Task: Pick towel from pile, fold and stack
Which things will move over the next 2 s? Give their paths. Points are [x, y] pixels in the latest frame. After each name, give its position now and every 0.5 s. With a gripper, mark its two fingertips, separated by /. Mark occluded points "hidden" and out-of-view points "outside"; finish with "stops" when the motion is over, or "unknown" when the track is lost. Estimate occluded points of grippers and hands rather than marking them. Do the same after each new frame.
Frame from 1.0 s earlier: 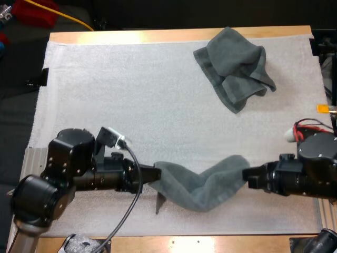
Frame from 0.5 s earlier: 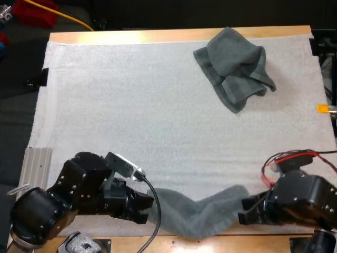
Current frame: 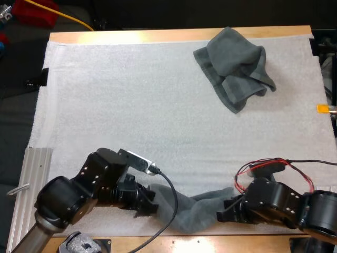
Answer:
dark grey towel: [191, 209] [187, 193] [187, 176] [186, 170] [184, 166]
robot's left gripper: [158, 193]/[158, 193] [164, 172]/[164, 172] [153, 146]/[153, 146] [148, 136]/[148, 136] [138, 129]/[142, 119]
robot's right gripper: [225, 199]/[226, 198] [222, 162]/[223, 162] [210, 136]/[211, 136] [208, 125]/[208, 125] [212, 112]/[213, 113]

